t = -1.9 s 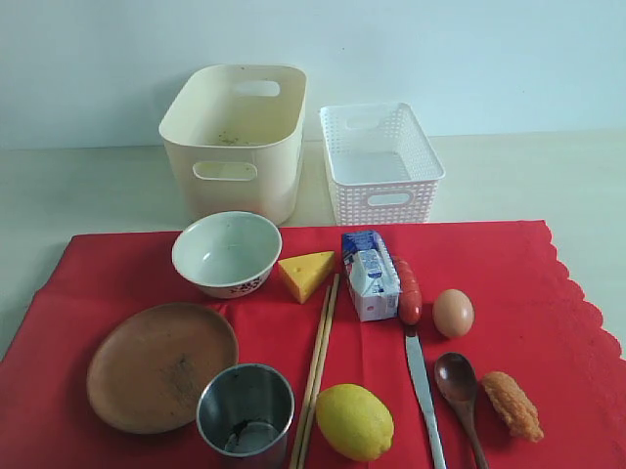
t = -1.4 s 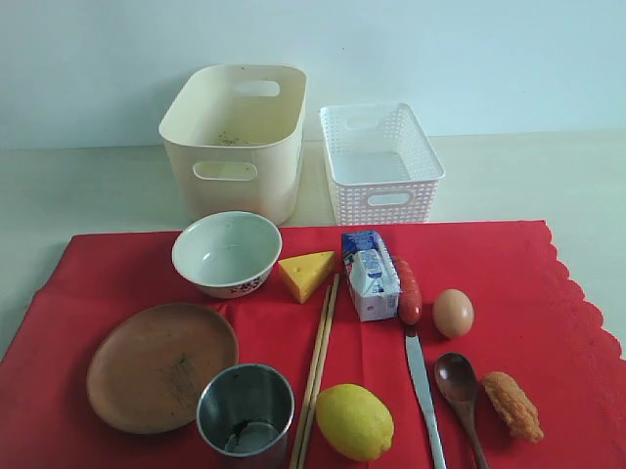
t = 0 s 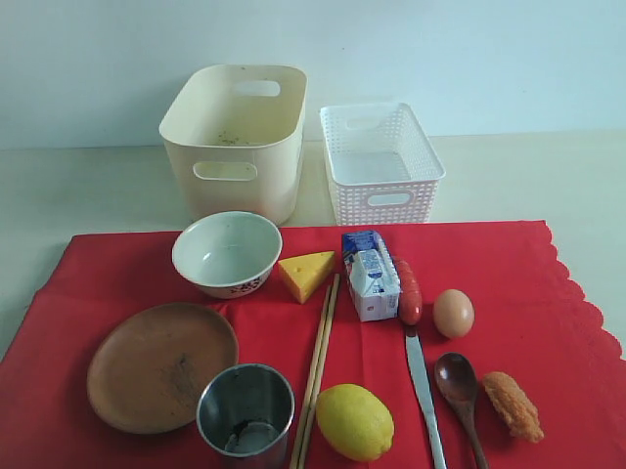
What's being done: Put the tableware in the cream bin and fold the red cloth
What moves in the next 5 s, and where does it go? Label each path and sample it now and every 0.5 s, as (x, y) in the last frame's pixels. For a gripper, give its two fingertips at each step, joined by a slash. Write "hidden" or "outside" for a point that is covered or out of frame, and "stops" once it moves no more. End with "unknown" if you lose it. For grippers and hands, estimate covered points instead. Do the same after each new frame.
red sausage: (407, 290) (407, 290) (407, 290) (407, 290) (407, 290) (407, 290) (407, 290) (407, 290) (407, 290) (410, 288) (421, 289)
robot's right gripper: outside outside outside outside outside (554, 202)/(566, 202) (457, 284)/(521, 277) (373, 289)/(443, 260) (334, 298)/(402, 275) (328, 299)/(391, 278) (337, 296)/(380, 282)

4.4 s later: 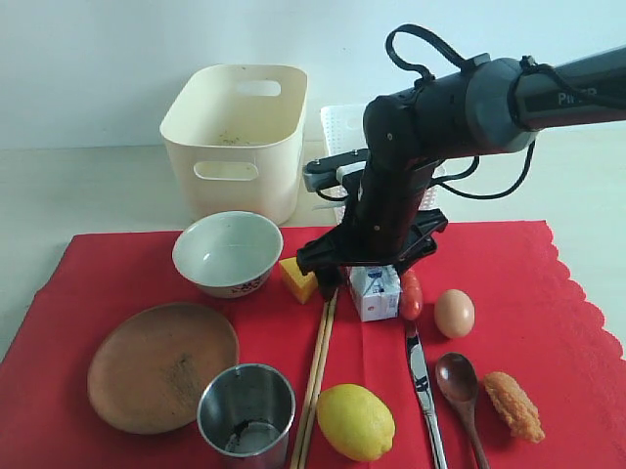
blue and white milk carton: (371, 276) (365, 278) (379, 234) (396, 126) (396, 100) (377, 153) (367, 178) stops
red sausage: (408, 287) (421, 289) stops
robot's right gripper: (327, 296)/(393, 274) (337, 295)/(380, 281) (351, 253)/(394, 237) (377, 148)/(421, 127) (376, 119)/(416, 107) (360, 168)/(395, 158) (347, 189)/(381, 181) (361, 137)/(402, 125) (394, 84)/(444, 68) (423, 118)/(476, 101) (417, 208)/(469, 197)

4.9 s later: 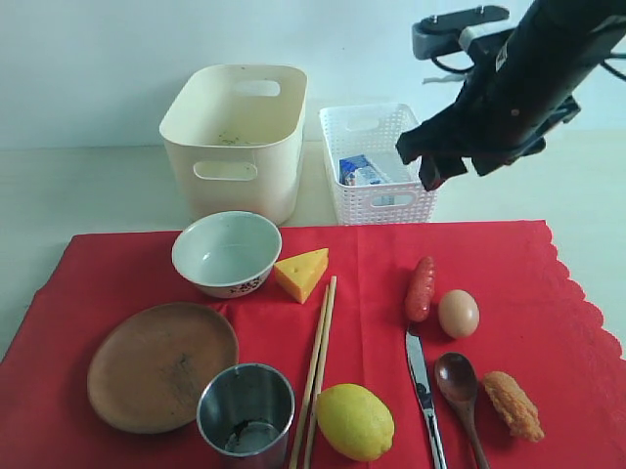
red sausage: (421, 289) (421, 289) (421, 289) (425, 287) (425, 282) (424, 250) (418, 175) (393, 113) (377, 123) (388, 147) (393, 171)
brown egg: (459, 314) (459, 314) (459, 314) (484, 318) (527, 325) (549, 329) (542, 327) stops
robot's right gripper: (422, 186)/(474, 173) (417, 255)/(467, 243) (401, 280)/(446, 270) (405, 293)/(439, 285) (402, 286)/(430, 280) (401, 262)/(429, 255) (397, 177)/(426, 170) (371, 99)/(399, 91) (358, 134)/(380, 122) (375, 146)/(398, 134) (383, 164)/(422, 145)

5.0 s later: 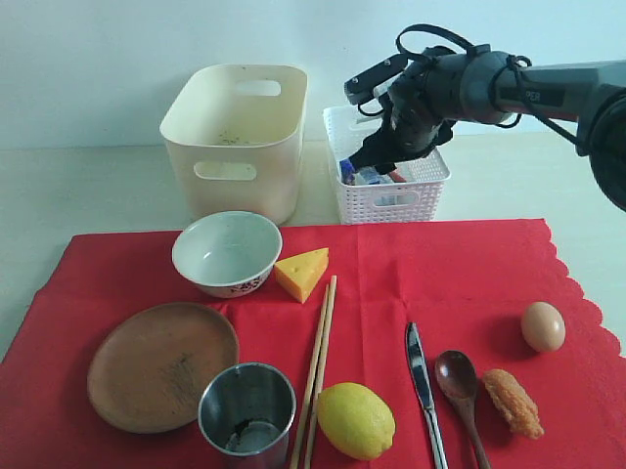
red sausage: (393, 173) (400, 172) (407, 171) stops
brown egg: (542, 327) (542, 327) (542, 327) (542, 327) (542, 327) (542, 327) (540, 325) (539, 322) (513, 265) (471, 170) (435, 138)
robot's right gripper: (386, 164)/(426, 144) (412, 109)/(462, 89) (456, 86)/(517, 64) (524, 169)/(596, 145) (545, 270)/(618, 250) (524, 319)/(590, 306) (511, 337)/(573, 329) (510, 339)/(555, 331) (486, 282)/(530, 275) (438, 168)/(479, 165) (408, 139)/(443, 133)

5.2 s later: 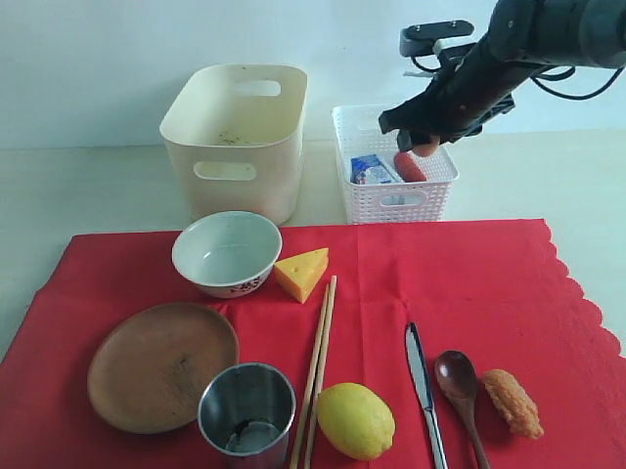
blue and white milk carton: (378, 180) (378, 180) (378, 180) (373, 180) (350, 181) stops
red sausage: (411, 171) (411, 173) (410, 173) (403, 174) (379, 175) (369, 174) stops
brown egg: (424, 140) (411, 174) hidden hidden hidden hidden hidden hidden hidden hidden hidden
orange fried chicken piece: (513, 404) (513, 404) (513, 404) (513, 404) (513, 404) (513, 404) (513, 404) (513, 404) (515, 398) (521, 386) (493, 350)
white perforated basket: (394, 164) (394, 164) (393, 164) (383, 165) (359, 166) stops
robot's right gripper: (399, 147)/(433, 142) (388, 180)/(418, 169) (368, 186)/(412, 175) (338, 183)/(394, 176) (314, 181)/(371, 166) (347, 114)/(413, 94) (391, 110)/(466, 89) (473, 263)/(554, 231) (500, 416)/(572, 372) (509, 416)/(538, 396) (505, 383)/(537, 366)

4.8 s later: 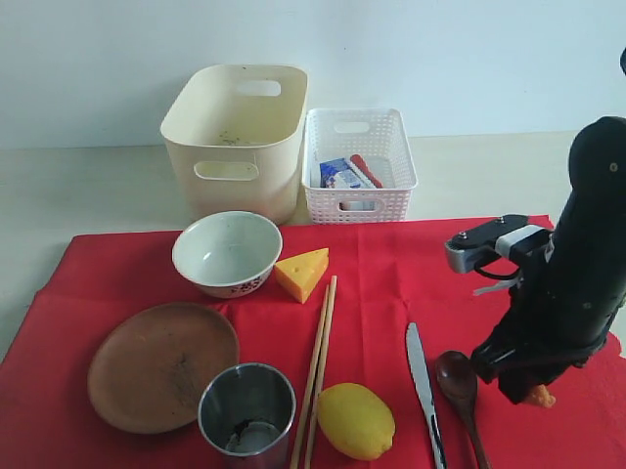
orange fried chicken piece: (524, 378) (447, 307) (430, 200) (398, 174) (365, 148) (364, 149) (372, 156) (372, 160) (370, 163) stops
robot's right gripper: (508, 398)/(538, 380) (433, 324)/(465, 314) (414, 214)/(446, 211) (369, 136)/(399, 135) (348, 157)/(373, 152) (339, 160)/(378, 145) (336, 139)/(378, 125) (348, 168)/(385, 163) (376, 194)/(418, 189) (351, 282)/(384, 267) (343, 345)/(370, 318)

